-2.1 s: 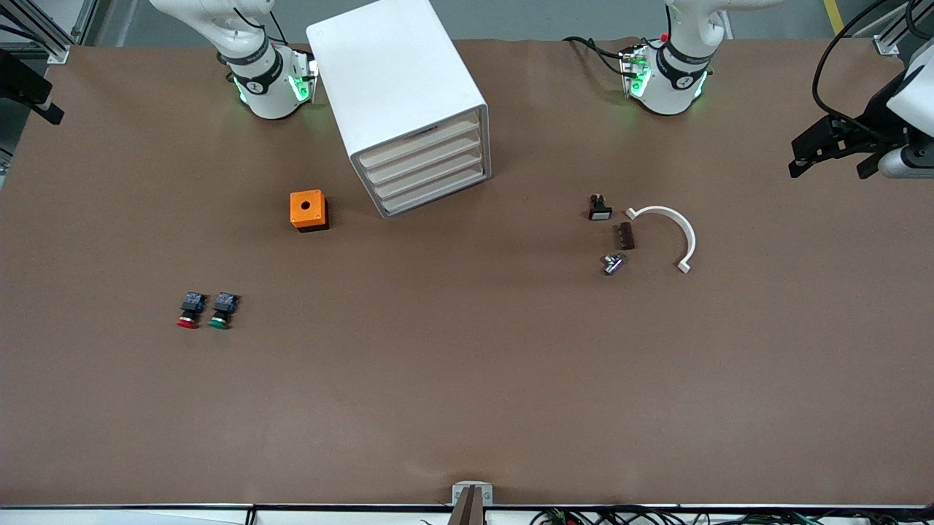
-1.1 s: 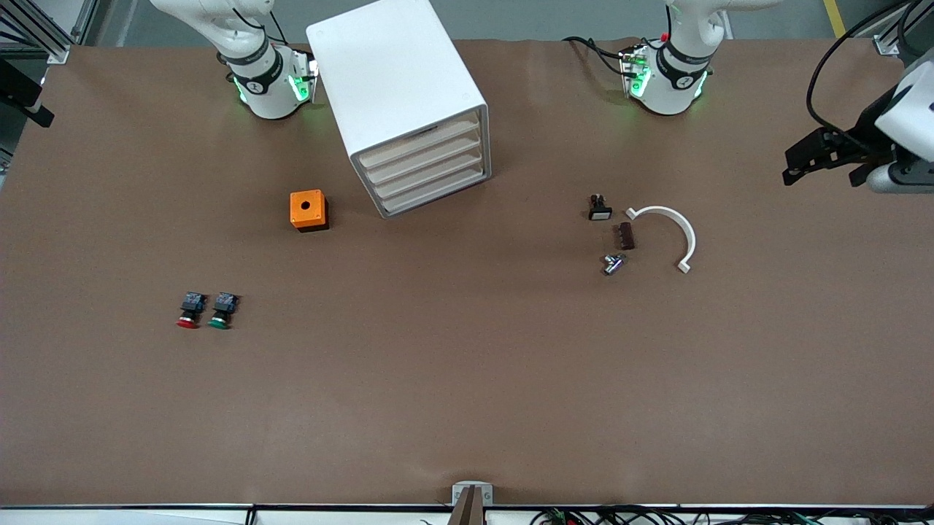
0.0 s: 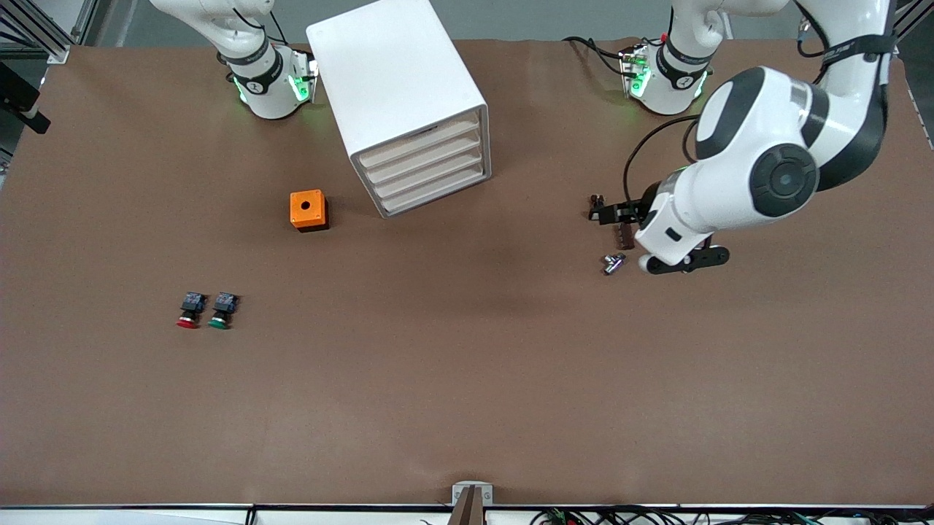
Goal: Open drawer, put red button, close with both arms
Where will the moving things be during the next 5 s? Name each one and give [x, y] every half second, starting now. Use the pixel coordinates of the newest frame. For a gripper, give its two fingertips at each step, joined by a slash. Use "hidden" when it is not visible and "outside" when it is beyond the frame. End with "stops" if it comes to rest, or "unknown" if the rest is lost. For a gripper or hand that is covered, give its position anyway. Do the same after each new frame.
robot's left gripper: [605, 218]/[652, 211] [567, 232]/[612, 218] [530, 237]/[569, 216] [509, 235]/[543, 209] [488, 223]/[515, 190] [477, 214]/[494, 178] [467, 199]/[477, 163] [459, 177]/[466, 144] [461, 154]/[466, 124] [464, 140]/[468, 125] [463, 140]/[464, 134]
robot's right gripper: outside/[45, 128] outside/[45, 121] outside/[20, 108] outside/[37, 109] outside/[35, 108] outside/[32, 111] outside/[26, 120] outside/[3, 122] outside/[36, 160] [17, 201]/[62, 222] [91, 253]/[132, 264]

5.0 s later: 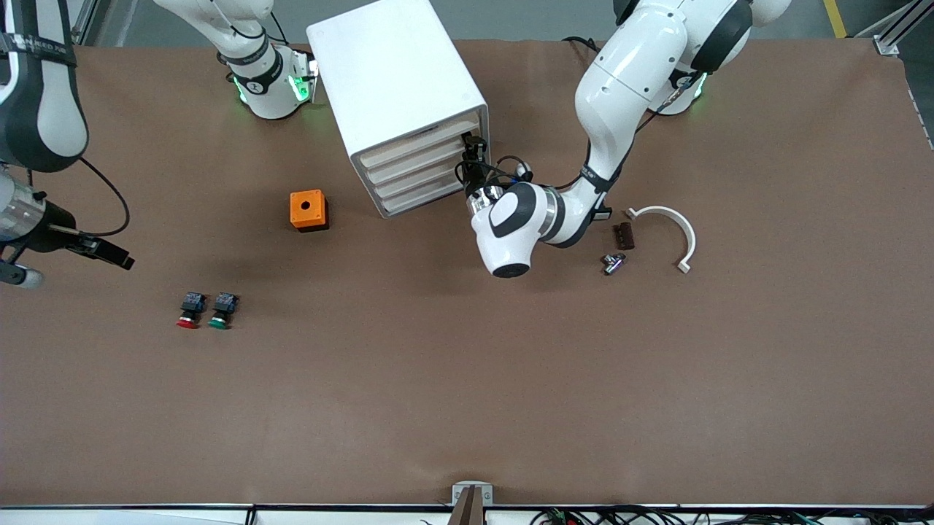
red push button: [191, 309] [191, 309] [191, 309] [191, 309] [191, 309] [191, 309] [191, 309] [186, 304] [201, 268] [298, 240] [364, 216]
white drawer: [406, 111] [412, 127] [418, 142] [425, 160] [431, 174] stops
robot's left gripper: [463, 140]/[464, 133] [467, 154]/[468, 147] [470, 166]/[472, 159] [478, 184]/[479, 177] [482, 199]/[483, 191] [483, 211]/[486, 190] [477, 228]/[486, 193] [467, 238]/[489, 199] [481, 254]/[514, 224] [509, 273]/[548, 253] [524, 298]/[566, 280]
robot's right gripper: [87, 252]/[128, 264] [121, 271]/[160, 278] [147, 294]/[183, 302] [153, 298]/[189, 305] [165, 298]/[200, 306] [173, 298]/[207, 306] [179, 299]/[206, 305] [180, 296]/[196, 299] [200, 252]/[214, 261] [314, 222]/[326, 234] [372, 197]/[383, 210]

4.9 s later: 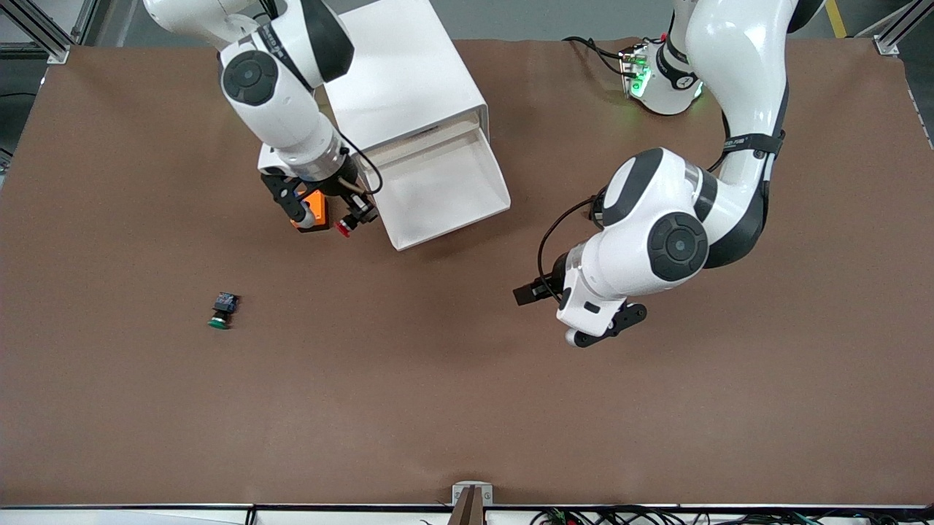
red push button: [352, 222] [404, 197] [429, 201] [439, 202] [446, 203] [448, 203] [447, 203] [447, 203] hidden hidden hidden
white drawer: [433, 181] [433, 181] [433, 181] [433, 181] [433, 181] [433, 181] [433, 181] [433, 181] [433, 180] [433, 179] [425, 160]
robot's left gripper: [522, 295]/[564, 277] [530, 308]/[573, 291] [535, 313]/[579, 298] [520, 306]/[562, 286] [510, 300]/[549, 277] [499, 293]/[539, 271] [484, 280]/[524, 261] [466, 264]/[506, 248] [454, 247]/[493, 233] [450, 236]/[489, 224] [434, 219]/[473, 207]
robot's right gripper: [362, 203]/[373, 216] [411, 184]/[422, 197] [437, 189]/[447, 202] [447, 194]/[456, 207] [455, 188]/[464, 201] [443, 175]/[464, 208] [371, 209]/[404, 239] [240, 194]/[283, 214] [120, 183]/[168, 192] [63, 179]/[117, 181] [54, 186]/[108, 185]

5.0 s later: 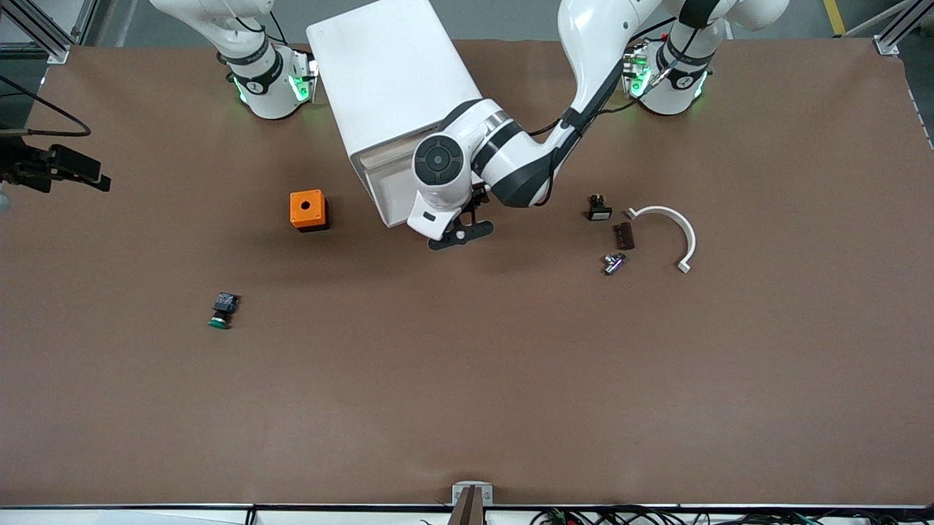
white drawer: [425, 159] [414, 134] [406, 111] stops
robot's left gripper: [433, 217]/[472, 206] [417, 196]/[455, 185] [411, 181]/[448, 170] [410, 178]/[447, 167] [412, 185]/[449, 173] [435, 224]/[473, 207] [488, 274]/[522, 249] [538, 308]/[570, 279] [565, 325]/[599, 298] [628, 295]/[671, 280] [705, 246]/[755, 245]
robot's right gripper: [52, 186]/[107, 185] [36, 194]/[93, 192] [7, 201]/[69, 201] [11, 195]/[73, 193] [9, 183]/[71, 181] [12, 162]/[74, 159] [25, 170]/[85, 167] [16, 159]/[76, 158] [4, 151]/[67, 150] outside/[52, 153] outside/[42, 154]

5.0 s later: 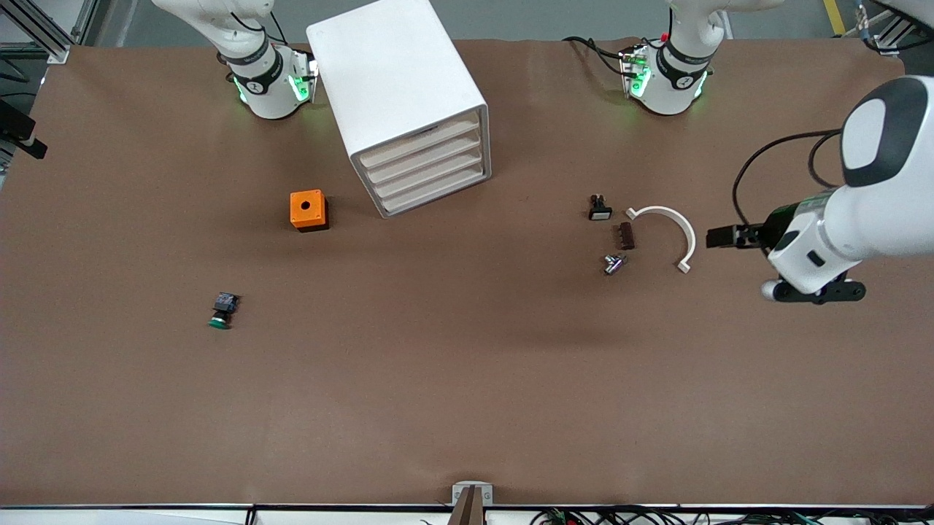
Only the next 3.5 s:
robot's left gripper: [709, 243]/[759, 242] [731, 218]/[781, 221] [756, 193]/[812, 197] [773, 183]/[834, 187] [788, 181]/[851, 185] [793, 183]/[856, 186] stops

